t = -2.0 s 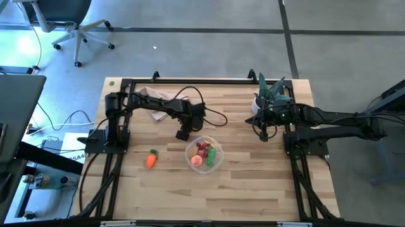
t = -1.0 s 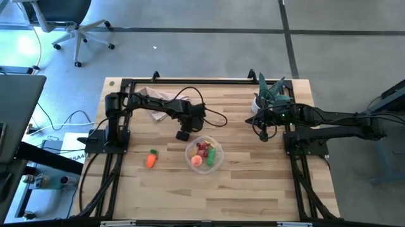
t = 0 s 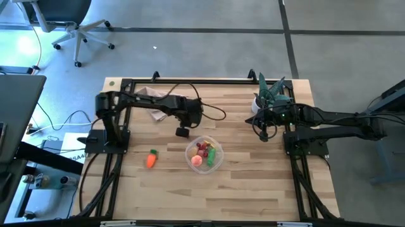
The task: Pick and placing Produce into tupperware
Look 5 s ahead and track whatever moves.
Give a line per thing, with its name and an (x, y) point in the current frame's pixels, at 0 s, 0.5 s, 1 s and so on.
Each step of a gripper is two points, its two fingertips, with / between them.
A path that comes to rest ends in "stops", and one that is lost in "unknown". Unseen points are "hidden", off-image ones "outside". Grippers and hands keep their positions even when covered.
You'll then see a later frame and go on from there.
robot's left gripper: (191, 123)/(191, 124) (198, 131)/(197, 133) (202, 147)/(202, 148) (202, 148)/(201, 150) (202, 149)/(201, 151) (203, 145)/(201, 150) (195, 137)/(194, 140) (184, 130)/(183, 133) (185, 131)/(183, 133) (187, 129)/(186, 132) (188, 132)/(185, 136)

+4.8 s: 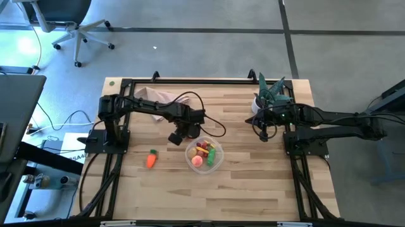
robot's left gripper: (188, 130)/(185, 134) (188, 133)/(184, 137) (189, 136)/(185, 140) (188, 136)/(185, 140) (187, 137)/(185, 140) (187, 137)/(185, 140) (185, 134)/(184, 137) (189, 125)/(187, 128) (202, 140)/(200, 143) (202, 147)/(200, 150) (202, 147)/(200, 150)

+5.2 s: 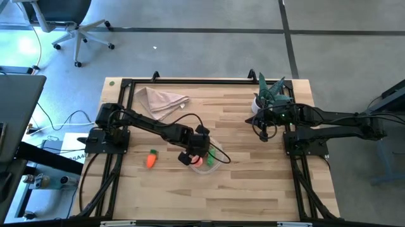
robot's left gripper: (202, 147)/(200, 150) (202, 147)/(200, 150) (203, 145)/(200, 150) (204, 140)/(202, 145) (191, 133)/(192, 136) (185, 137)/(187, 139) (166, 124)/(168, 126) (153, 149)/(155, 149) (148, 153)/(151, 154) (145, 151)/(151, 152) (144, 153)/(154, 156)

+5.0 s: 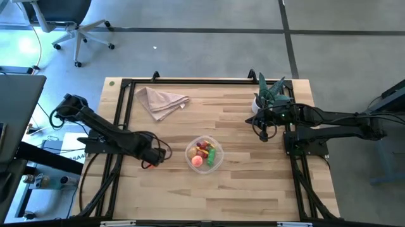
robot's left gripper: (144, 153)/(154, 156) (145, 157)/(155, 159) (147, 158)/(157, 160) (147, 158)/(157, 161) (149, 158)/(156, 160) (149, 157)/(156, 159) (149, 157)/(156, 159) (149, 157)/(156, 159) (159, 147)/(165, 150) (191, 144)/(196, 150) (206, 155)/(211, 161)

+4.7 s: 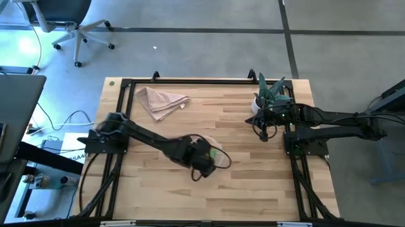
robot's left gripper: (200, 151)/(206, 157) (206, 154)/(211, 160) (209, 153)/(214, 158) (210, 153)/(215, 159) (210, 153)/(216, 159) (208, 149)/(215, 157) (201, 141)/(207, 150) (206, 145)/(207, 149) (207, 144)/(207, 145) (207, 134)/(207, 134) (192, 130)/(192, 130)

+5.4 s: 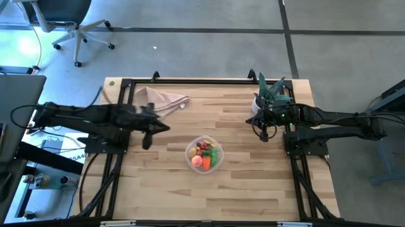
robot's left gripper: (171, 128)/(171, 128) (151, 126)/(151, 126) (153, 132)/(153, 132) (157, 136)/(157, 136) stops
robot's right gripper: (245, 122)/(245, 122) (246, 122)/(246, 122) (246, 122)/(246, 122) (246, 122)/(246, 122) (246, 122)/(246, 122) (246, 122)/(246, 122) (242, 110)/(242, 110) (280, 100)/(280, 100) (274, 109)/(274, 109) (262, 118)/(262, 118) (255, 125)/(255, 125)

